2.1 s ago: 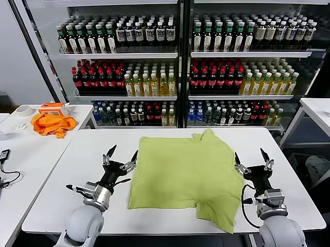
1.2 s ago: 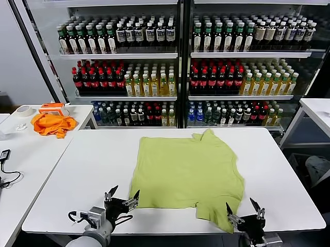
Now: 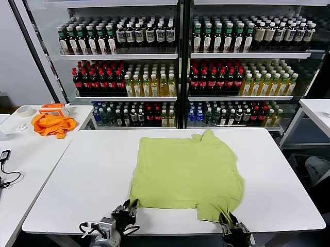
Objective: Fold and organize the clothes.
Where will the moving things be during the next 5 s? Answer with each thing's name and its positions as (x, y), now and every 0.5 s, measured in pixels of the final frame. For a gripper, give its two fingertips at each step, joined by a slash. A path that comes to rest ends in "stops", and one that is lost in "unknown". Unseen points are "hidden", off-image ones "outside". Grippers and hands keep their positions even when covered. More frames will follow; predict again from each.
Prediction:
light green T-shirt: (188, 175) (187, 179) (186, 183) (186, 178) (187, 173) (187, 171) (187, 171) (187, 172) (188, 172) (187, 174) (184, 182)
robot's left gripper: (134, 202)/(137, 203) (130, 204)/(131, 204) (122, 203)/(123, 203) (128, 186)/(129, 187) (134, 173)/(135, 173) (136, 169)/(138, 169) (123, 164)/(135, 166) (122, 173)/(141, 176) (125, 180)/(139, 182) (133, 185)/(135, 186) (124, 199)/(125, 199)
robot's right gripper: (226, 218)/(223, 218) (229, 220)/(228, 220) (229, 216)/(227, 216) (227, 197)/(225, 197) (225, 189)/(223, 189) (224, 186)/(220, 187) (240, 185)/(223, 186) (249, 193)/(228, 194) (242, 197)/(229, 198) (236, 201)/(234, 201) (234, 213)/(232, 213)

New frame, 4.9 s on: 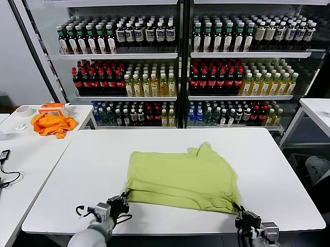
light green T-shirt: (185, 180) (182, 188) (181, 191) (181, 191) (181, 191) (181, 191) (181, 191) (181, 191) (180, 190) (180, 194) (180, 198)
robot's left gripper: (126, 196)/(127, 196) (119, 198)/(126, 201) (112, 178)/(131, 183) (121, 162)/(139, 166) (121, 155)/(138, 158) (120, 157)/(136, 160) (124, 158)/(133, 160) (132, 160)/(133, 160) (129, 159)/(130, 159) (128, 166)/(129, 166) (131, 174)/(132, 174)
robot's right gripper: (234, 210)/(233, 210) (239, 212)/(230, 213) (244, 180)/(223, 181) (227, 154)/(208, 154) (219, 152)/(202, 152) (212, 151)/(195, 150) (206, 153)/(197, 152) (202, 153)/(201, 153) (207, 153)/(206, 153) (214, 165)/(212, 165) (217, 178)/(216, 178)

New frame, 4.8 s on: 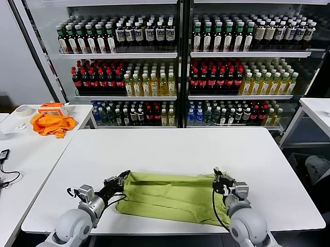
light green T-shirt: (179, 198) (180, 199) (180, 200) (180, 200) (180, 200) (179, 200) (153, 198) (119, 195) (132, 197) (134, 197) (135, 197)
robot's left gripper: (131, 171)/(131, 171) (130, 177)/(130, 177) (127, 181)/(130, 181) (120, 180)/(134, 182) (122, 189)/(137, 188) (129, 188)/(133, 188) (97, 184)/(99, 184) (68, 168)/(70, 168) (123, 176)/(125, 176) (146, 178)/(147, 178) (145, 170)/(158, 171)
robot's right gripper: (217, 174)/(215, 174) (218, 181)/(216, 181) (218, 186)/(213, 187) (232, 188)/(215, 189) (236, 188)/(214, 190) (237, 186)/(215, 188) (237, 182)/(215, 184) (239, 182)/(216, 184) (240, 183)/(218, 185) (238, 183)/(216, 185) (237, 183)/(215, 185)

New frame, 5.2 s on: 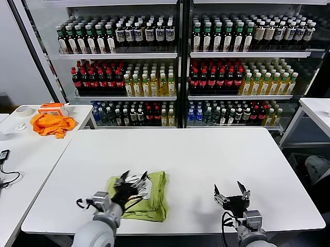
light green T-shirt: (136, 197) (136, 197) (136, 197) (126, 195) (91, 188) (108, 188) (129, 187) (141, 191) (141, 191) (144, 191) (161, 189)
robot's left gripper: (126, 172)/(143, 173) (101, 184)/(122, 185) (108, 191)/(120, 190) (112, 190)/(113, 190) (57, 166)/(59, 166) (115, 175)/(117, 176) (148, 170)/(153, 171) (113, 155)/(130, 156) (92, 157)/(115, 159) (87, 158)/(111, 160) (88, 158)/(112, 160)
robot's right gripper: (237, 183)/(215, 186) (240, 183)/(218, 185) (242, 183)/(219, 185) (242, 181)/(220, 184) (240, 180)/(217, 183) (238, 180)/(216, 183) (238, 177)/(215, 181) (212, 182)/(191, 185) (180, 196)/(163, 199) (167, 200)/(162, 201) (188, 182)/(187, 182)

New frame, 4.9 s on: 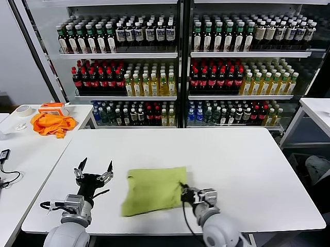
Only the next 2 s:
light green T-shirt: (157, 190) (180, 185) stops
robot's left gripper: (87, 158)/(111, 160) (93, 158)/(117, 161) (96, 156)/(119, 160) (106, 150)/(129, 155) (106, 147)/(129, 153)
robot's right gripper: (181, 185)/(180, 185) (206, 179)/(204, 179) (222, 172)/(211, 174) (257, 152)/(234, 155) (261, 148)/(238, 150)

